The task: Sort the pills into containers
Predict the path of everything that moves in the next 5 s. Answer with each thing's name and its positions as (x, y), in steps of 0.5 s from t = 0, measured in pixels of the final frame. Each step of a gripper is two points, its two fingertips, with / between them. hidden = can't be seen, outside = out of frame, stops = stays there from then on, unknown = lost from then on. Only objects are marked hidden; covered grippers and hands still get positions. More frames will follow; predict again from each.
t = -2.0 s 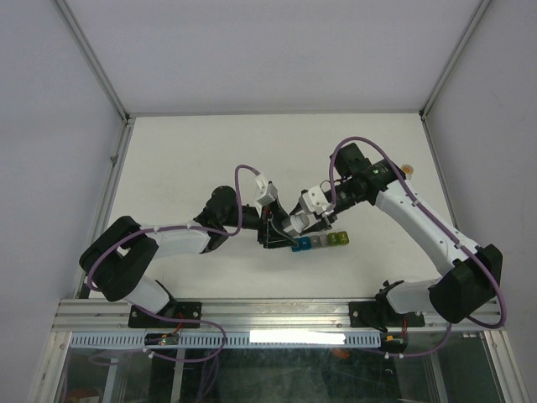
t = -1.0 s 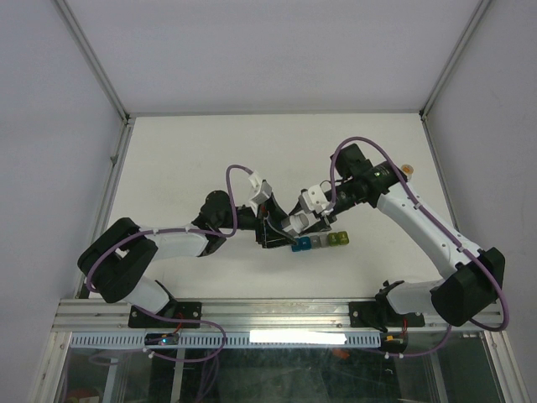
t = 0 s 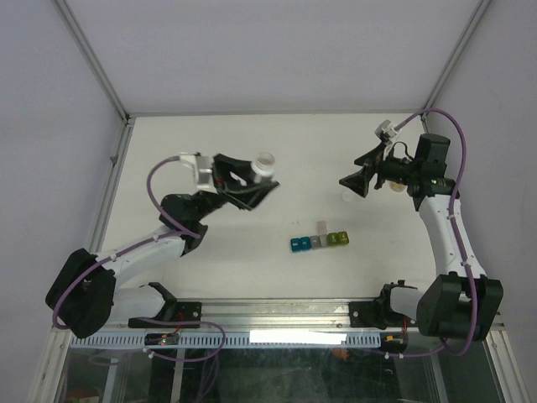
white pill bottle with dark label: (261, 171) (281, 214) (289, 232) (287, 238) (285, 238) (284, 238) (284, 238) (284, 238) (285, 238) (285, 238) hidden
multicolored pill organizer: (320, 241) (320, 241) (320, 241) (311, 242) (298, 243) stops
robot's left gripper: (273, 165)/(279, 182) (293, 202)/(294, 221) (294, 230)/(295, 246) (293, 235)/(295, 250) (286, 239)/(289, 254) (282, 239)/(285, 253) (286, 238)/(287, 253) stops
robot's right gripper: (340, 180)/(354, 161) (346, 193)/(359, 173) (355, 232)/(358, 222) (343, 239)/(344, 234) (329, 245)/(329, 240) (342, 235)/(343, 230) stops

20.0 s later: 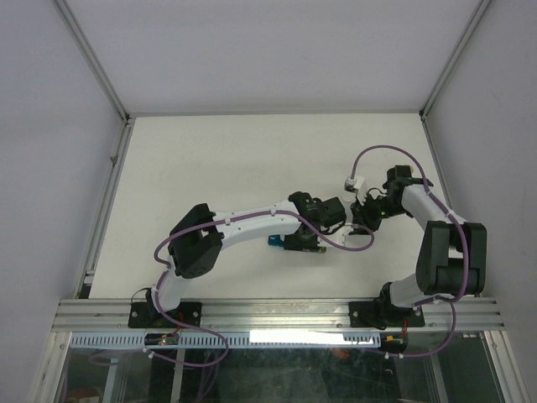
white bottle cap: (347, 196) (347, 196) (347, 196) (347, 196) (347, 196) (347, 196) (347, 196) (347, 196) (347, 196) (345, 195) (333, 192)
robot's left gripper: (288, 230)/(287, 245) (287, 230)/(286, 246) (284, 232)/(284, 247) (285, 231)/(290, 247) (291, 235)/(288, 253) (282, 237)/(280, 257) (279, 233)/(280, 251) (278, 233)/(280, 250) (278, 233)/(280, 251) (278, 233)/(279, 251) (282, 228)/(283, 245)
robot's right gripper: (349, 232)/(351, 227) (349, 232)/(351, 227) (349, 232)/(351, 227) (349, 222)/(351, 216) (340, 216)/(343, 185) (346, 216)/(351, 187) (353, 206)/(352, 185) (352, 208)/(351, 188) (348, 206)/(347, 193) (346, 204)/(346, 195) (317, 202)/(317, 191)

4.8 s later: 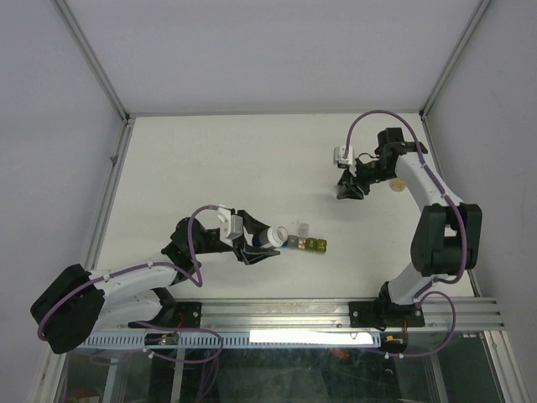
white pill bottle with dark label: (269, 238) (270, 232) (270, 227) (271, 225) (275, 223) (276, 222) (276, 222) (273, 210) (269, 196) (266, 196) (273, 213)
white bottle cap: (339, 191) (322, 195) (304, 199) (301, 201) (294, 206) (288, 212) (287, 214) (282, 198) (276, 182) (270, 183) (277, 202)
robot's left gripper: (279, 232)/(280, 250) (282, 226)/(283, 243) (280, 224)/(282, 241) (281, 222)/(282, 239) (286, 219)/(287, 235) (287, 219)/(288, 236) (289, 221)/(289, 237) (286, 207)/(291, 222) (275, 184)/(286, 195) (271, 180)/(282, 193) (285, 207)/(289, 223)
robot's right gripper: (337, 196)/(337, 186) (309, 205)/(308, 194) (304, 206)/(302, 195) (303, 208)/(300, 195) (296, 213)/(291, 200) (292, 220)/(287, 207) (290, 221)/(285, 208) (283, 208)/(283, 196) (274, 183)/(281, 174) (290, 190)/(295, 163) (303, 216)/(293, 182)

